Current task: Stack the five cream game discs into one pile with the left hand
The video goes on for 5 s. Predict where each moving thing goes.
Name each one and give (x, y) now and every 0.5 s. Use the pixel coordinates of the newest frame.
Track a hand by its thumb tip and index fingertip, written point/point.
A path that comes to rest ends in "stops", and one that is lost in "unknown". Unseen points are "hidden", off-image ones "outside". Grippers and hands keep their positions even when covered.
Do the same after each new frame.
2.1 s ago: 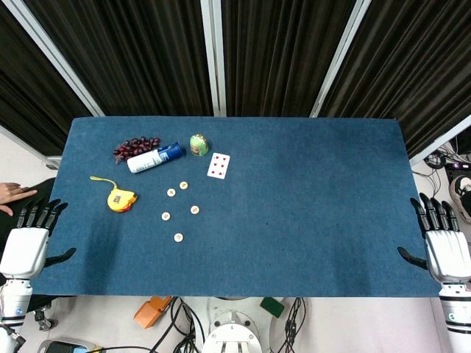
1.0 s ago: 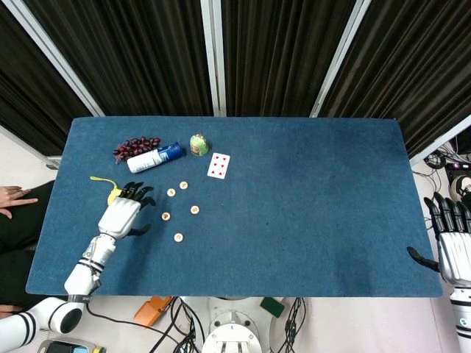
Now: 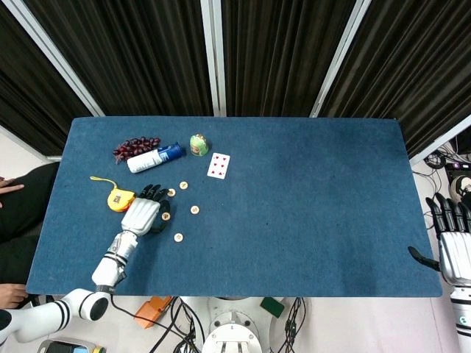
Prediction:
cream game disc: (166, 216) (164, 216) (179, 209) (192, 209) stops
left robot hand: (165, 222)/(167, 211) (164, 221)/(166, 210) (178, 214)/(180, 204) (190, 215)/(193, 204) (192, 214)/(195, 204) (193, 215)/(196, 203) (193, 215)/(197, 203) (188, 204)/(194, 190) (176, 201)/(177, 185) (173, 199)/(174, 187) (173, 198)/(174, 188)
right robot hand: (408, 247)/(426, 198) (409, 247)/(427, 198) (411, 249)/(430, 200) (415, 251)/(435, 201) (416, 250)/(437, 201) (417, 251)/(438, 202) (418, 251)/(440, 202) (420, 251)/(443, 202) (420, 251)/(443, 202) (419, 249)/(441, 201) (417, 249)/(439, 200)
human hand: (1, 207)/(24, 186) (7, 214)/(32, 195) (12, 220)/(38, 204) (11, 219)/(37, 202) (5, 212)/(29, 193) (3, 209)/(26, 190) (4, 210)/(27, 190) (8, 214)/(32, 196) stops

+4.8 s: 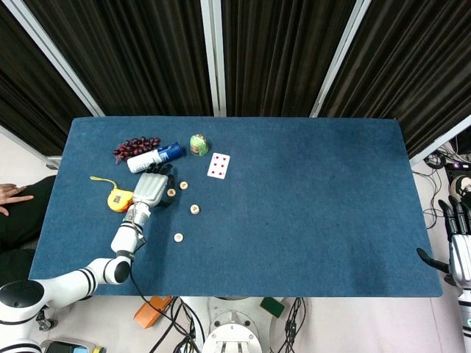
cream game disc: (171, 193) (174, 193) (191, 203) (195, 207) stops
left robot hand: (171, 198)/(173, 188) (175, 198)/(176, 188) (192, 209)/(193, 198) (195, 212)/(197, 202) (195, 213)/(196, 203) (194, 213)/(195, 203) (192, 211)/(194, 200) (187, 200)/(189, 188) (185, 194)/(186, 182) (184, 192)/(185, 180) (183, 191)/(184, 180)

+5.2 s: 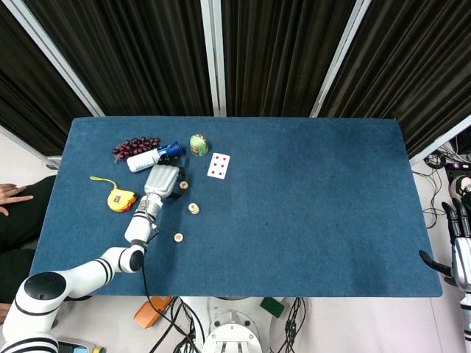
cream game disc: (184, 185) (185, 185) (197, 202) (193, 207) stops
left robot hand: (183, 190)/(183, 180) (185, 190)/(185, 180) (195, 207)/(196, 197) (193, 212)/(194, 201) (191, 212)/(193, 201) (191, 212)/(192, 201) (185, 215)/(186, 201) (175, 229)/(177, 210) (176, 245)/(178, 230) stops

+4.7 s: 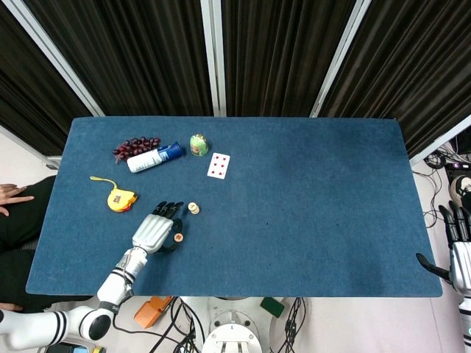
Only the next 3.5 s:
cream game disc: (179, 238) (179, 237) (178, 231) (191, 207) stops
left robot hand: (177, 243)/(180, 232) (177, 243)/(180, 232) (176, 237)/(178, 226) (189, 213)/(191, 201) (194, 211)/(195, 200) (191, 211)/(192, 200) (190, 211)/(192, 199) (182, 207)/(184, 190)

